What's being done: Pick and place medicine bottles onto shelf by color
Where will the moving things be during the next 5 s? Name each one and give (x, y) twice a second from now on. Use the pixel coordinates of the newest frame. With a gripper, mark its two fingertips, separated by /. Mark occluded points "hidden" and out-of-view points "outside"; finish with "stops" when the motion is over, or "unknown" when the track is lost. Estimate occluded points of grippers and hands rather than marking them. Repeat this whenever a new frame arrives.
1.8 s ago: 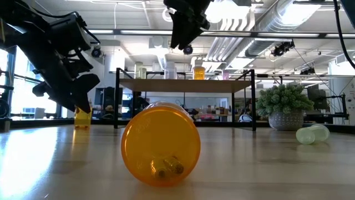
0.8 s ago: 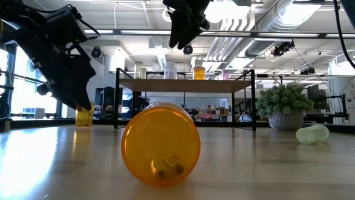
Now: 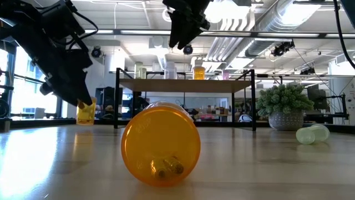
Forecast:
orange pill bottle: (86, 111) (92, 94) (98, 78) (104, 61) (108, 54) (110, 51) (111, 50) (112, 48) (112, 48) (112, 46) (114, 39)
robot's left gripper: (83, 107)/(90, 105) (84, 106)/(90, 102) (96, 82)/(98, 75) (105, 62)/(106, 51) (108, 55)/(108, 44) (111, 52)/(110, 42) (112, 50)/(111, 40) (112, 49)/(112, 39) (112, 50)/(112, 39) (112, 48)/(111, 38) (114, 42)/(110, 32)
robot's right gripper: (171, 47)/(179, 50) (171, 47)/(179, 50) (170, 47)/(178, 50) (157, 25)/(162, 36) (172, 8)/(174, 17) (164, 26)/(166, 36) outside/(160, 9) (209, 30)/(202, 38) (205, 36)/(200, 48) (165, 32)/(166, 48) (129, 21)/(135, 39)

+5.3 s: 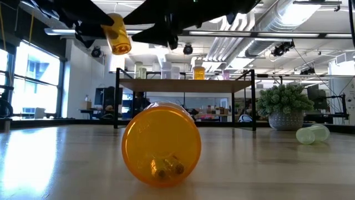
orange pill bottle: (116, 34) (124, 19) (125, 17) (125, 16) (126, 16) (127, 15) (132, 12) (138, 8) (159, 6) (182, 3) (193, 18)
robot's left gripper: (118, 36)/(114, 26) (125, 21)/(122, 9) (125, 20)/(122, 9) (126, 18)/(123, 7) (128, 21)/(125, 9) (129, 17)/(125, 5) (129, 20)/(123, 4) (130, 18)/outside stops
robot's right gripper: (125, 22)/(132, 38) (124, 16)/(130, 34) (124, 13)/(129, 29) (122, 14)/(127, 30) (123, 17)/(127, 30) (123, 17)/(127, 29) (124, 19)/(128, 31) (133, 10)/(137, 22) outside/(159, 6) (186, 1)/(189, 7) (196, 43)/(199, 48)

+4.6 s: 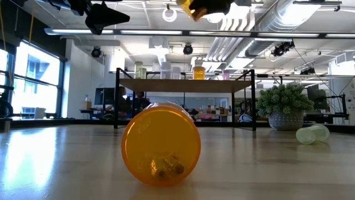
orange pill bottle: (188, 3) (195, 24) (200, 45) (199, 58) (199, 67) stops
robot's right gripper: (190, 11)/(192, 17) (195, 46)/(198, 51) (193, 49)/(199, 54) (189, 65)/(197, 68) (192, 73)/(200, 75) (192, 75)/(201, 76) (191, 74)/(202, 77) (191, 70)/(204, 72) (192, 63)/(204, 66) (194, 64)/(206, 66) (197, 58)/(210, 60)

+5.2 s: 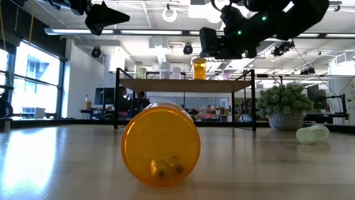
robot's left gripper: (130, 18)/outside (130, 18)/outside (130, 18)/outside (130, 17)/outside (130, 17)/outside (130, 17)/outside (130, 17)/outside (129, 21)/(123, 5) (125, 38)/(124, 32) (122, 53)/(125, 51) (120, 57)/(125, 55)
robot's right gripper: (200, 56)/(213, 58) (194, 59)/(201, 66) (195, 64)/(200, 71) (196, 67)/(202, 73) (191, 58)/(196, 67) (191, 66)/(197, 73) (192, 67)/(199, 73) (181, 50)/(187, 58) (176, 33)/(183, 36) (173, 43)/(181, 44) (177, 61)/(185, 60)

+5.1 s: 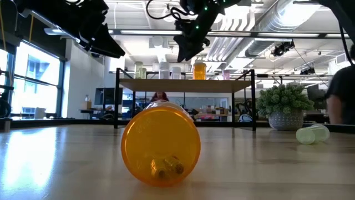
small clear pill bottle: (176, 73) (176, 73) (175, 73) (171, 73) (167, 73) stops
robot's left gripper: (121, 57)/(125, 55) (121, 57)/(125, 55) (120, 57)/(124, 55) (120, 57)/(124, 56) (120, 57)/(124, 56) (120, 58)/(124, 57) (120, 58)/(124, 57) (120, 58)/(124, 56) (121, 58)/(124, 55) (121, 56)/(119, 48) (100, 54)/(84, 38)
robot's right gripper: (178, 63)/(186, 62) (183, 69)/(189, 67) (181, 75)/(188, 73) (176, 76)/(183, 74) (171, 74)/(178, 73) (174, 67)/(181, 65) (183, 49)/(189, 48) (206, 39)/(211, 41) (229, 35)/(234, 38) (230, 32)/(234, 41) (211, 23)/(214, 37)

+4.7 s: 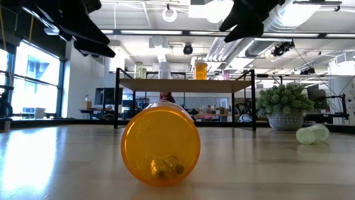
robot's left gripper: (115, 55)/(110, 44) (89, 54)/(68, 35) (48, 33)/outside outside outside outside outside outside outside outside outside
robot's right gripper: (220, 31)/(224, 42) (209, 13)/(211, 31) outside/(213, 11) outside/(214, 13) outside/(218, 14) outside/(219, 16) outside/(220, 17) outside/(220, 19) outside/(221, 23) (221, 1)/(222, 24) (223, 8)/(224, 30)

